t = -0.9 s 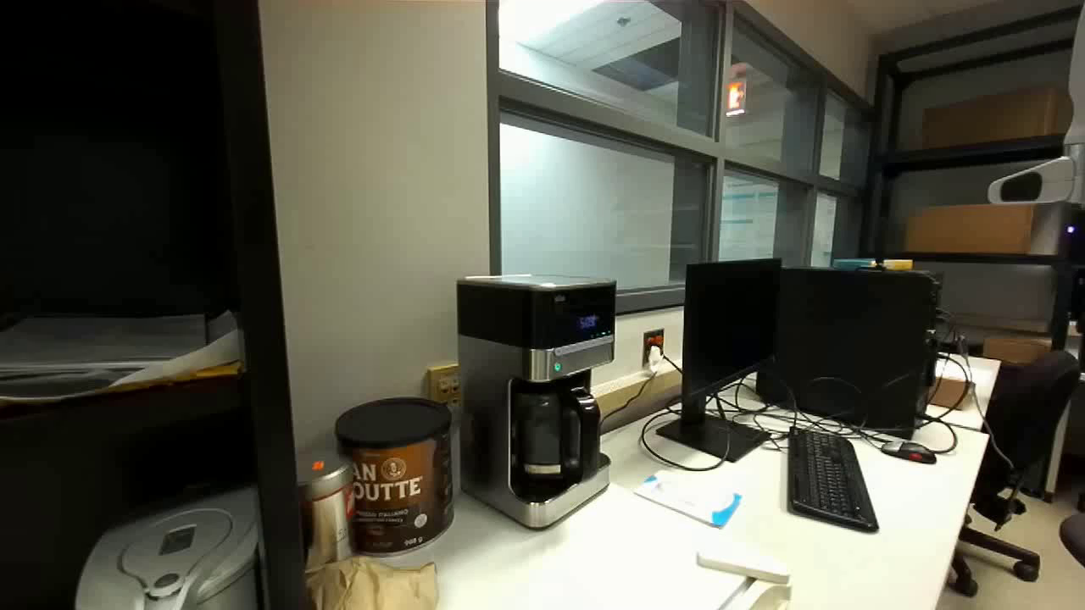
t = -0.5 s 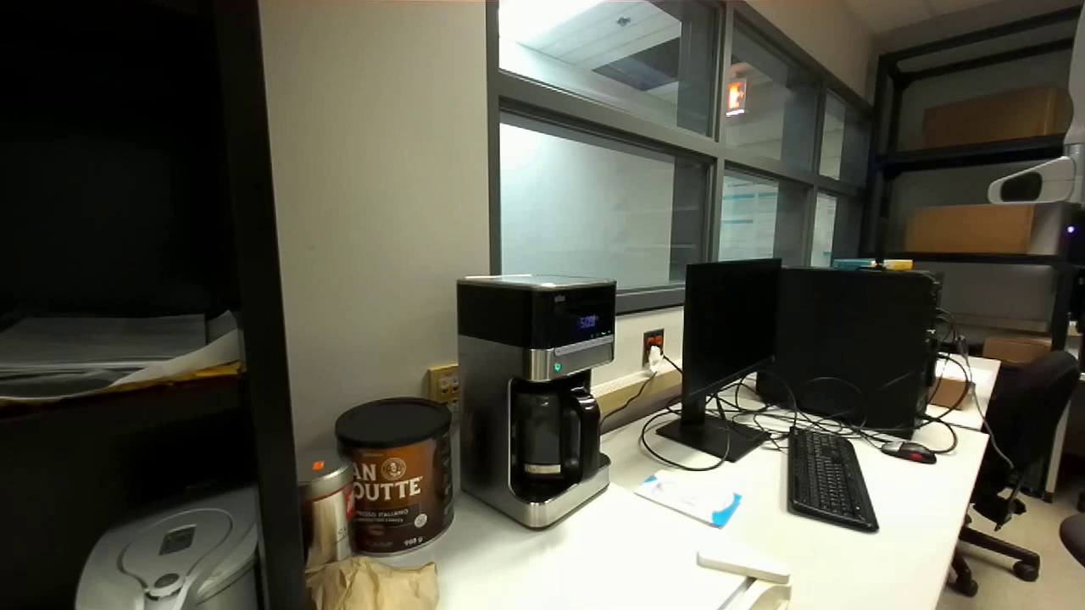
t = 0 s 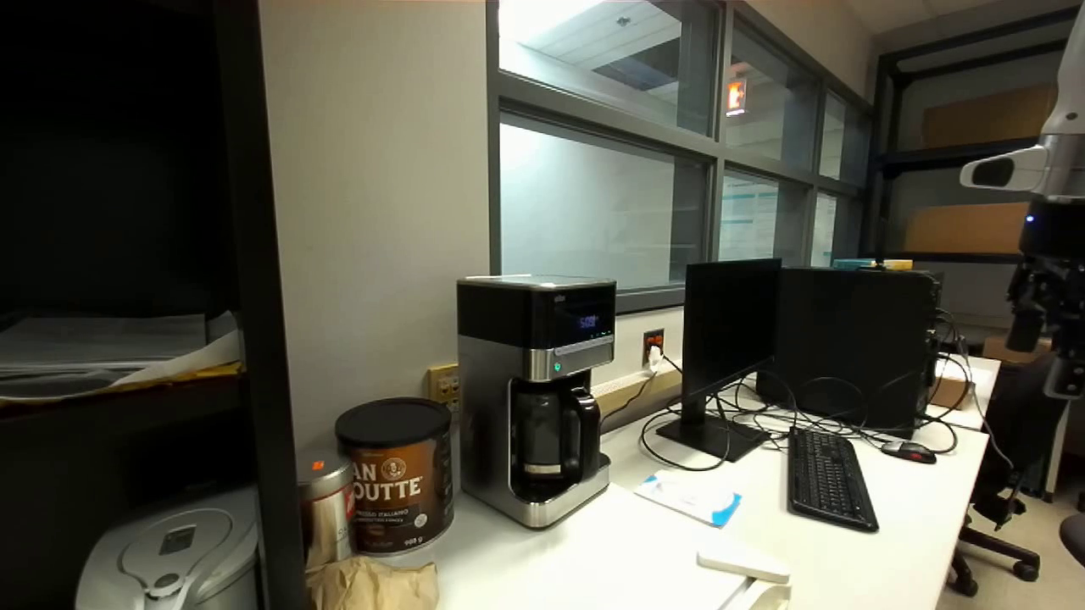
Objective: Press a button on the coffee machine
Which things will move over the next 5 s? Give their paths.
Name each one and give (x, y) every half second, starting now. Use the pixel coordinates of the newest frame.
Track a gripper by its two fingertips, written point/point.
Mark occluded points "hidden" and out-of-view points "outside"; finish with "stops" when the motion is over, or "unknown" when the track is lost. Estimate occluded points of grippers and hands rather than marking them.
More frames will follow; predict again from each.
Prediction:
black robot gripper: (1019, 347)/(1060, 396) (887, 330)/(925, 381) (785, 333)/(803, 362) (708, 337)/(716, 345) (668, 336)/(674, 341) (640, 336)/(645, 340) (628, 338)/(633, 343) (620, 341)/(625, 345) (617, 346)/(622, 350) (614, 350)/(619, 355) (612, 352)/(617, 358)

